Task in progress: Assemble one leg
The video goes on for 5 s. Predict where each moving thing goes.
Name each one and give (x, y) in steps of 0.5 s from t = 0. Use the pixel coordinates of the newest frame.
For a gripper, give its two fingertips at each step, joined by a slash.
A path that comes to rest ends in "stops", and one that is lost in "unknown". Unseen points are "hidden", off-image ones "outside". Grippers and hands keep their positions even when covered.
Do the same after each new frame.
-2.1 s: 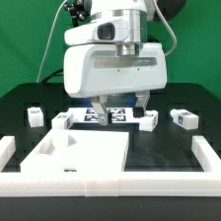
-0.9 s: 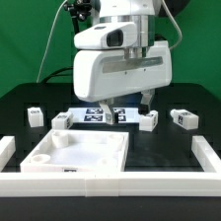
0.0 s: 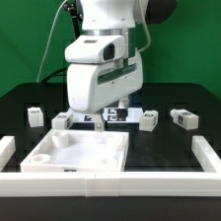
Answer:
white square tabletop: (82, 153) (82, 153) (82, 153) (82, 153) (81, 152) (79, 152) (80, 152) (94, 154) (114, 154) (138, 154) (155, 154)
gripper: (103, 130)/(119, 119) (101, 133)/(112, 121) (95, 136)/(103, 124) (93, 147)/(101, 133) (95, 145)/(99, 137) (96, 142)/(97, 140) (96, 142)/(97, 140) (112, 142)/(113, 141) (117, 142)/(117, 141) (144, 142)/(143, 141) (159, 143)/(158, 141)

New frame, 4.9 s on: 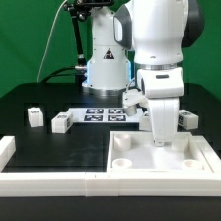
gripper: (159, 143)/(158, 141) (159, 145)/(157, 139) (159, 149)/(156, 136) (157, 146)/(155, 133) (156, 135)/(157, 124) (151, 135)/(162, 124) (159, 128)/(181, 121) (164, 129)/(192, 124) (179, 126)/(204, 120) (180, 125)/(205, 119) (181, 122)/(205, 116)

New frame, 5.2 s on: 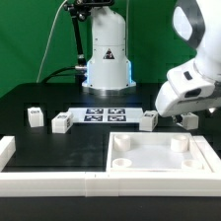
white table leg with tags: (185, 119) (185, 119) (185, 119) (185, 119) (185, 107) (187, 100) (189, 102) (187, 104) (182, 102) (186, 104) (189, 107)
gripper: (180, 121)/(204, 115) (174, 121)/(197, 116) (178, 122)/(194, 118) (181, 121)/(191, 119) (181, 110)/(192, 108) (181, 101)/(192, 99) (182, 104)/(193, 101) (183, 107)/(195, 104) (176, 103)/(190, 101) (178, 104)/(192, 102) (183, 107)/(198, 105)

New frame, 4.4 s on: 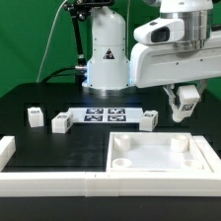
white table leg with tags: (186, 103) (188, 106) (191, 110) (193, 117) (193, 126) (195, 133) (197, 138) (196, 143) (194, 142) stops
gripper: (178, 104)/(192, 102) (183, 105)/(198, 103) (185, 110)/(200, 108) (184, 119)/(200, 116) (184, 131)/(200, 128) (185, 132)/(201, 129) (188, 137)/(204, 134) (189, 142)/(205, 139) (181, 143)/(212, 138) (179, 143)/(215, 137) (178, 131)/(214, 125)

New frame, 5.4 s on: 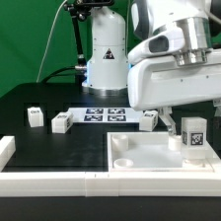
gripper: (179, 133)/(215, 127) (181, 133)/(218, 125) (180, 135)/(216, 127) (175, 137)/(211, 130) (185, 136)/(201, 133) (185, 135)/(203, 134) (188, 134)/(205, 135) (185, 134)/(213, 136) (182, 135)/outside (180, 141)/(216, 134) (180, 142)/(207, 136)

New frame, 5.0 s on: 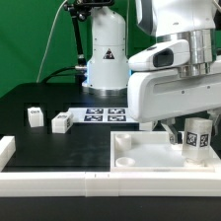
white table leg with tags: (197, 143) (195, 143) (194, 143) (193, 143) (195, 143) (195, 143) (195, 143) (195, 142) (196, 142) (194, 142) (193, 143)
gripper: (180, 142)/(207, 136) (185, 141)/(201, 137) (184, 140)/(202, 138) (188, 139)/(204, 140) (183, 136)/(216, 139) (179, 139)/(219, 136) (181, 139)/(214, 132) (190, 138)/(205, 135) (189, 138)/(205, 135) (185, 137)/(203, 138) (187, 136)/(200, 139)

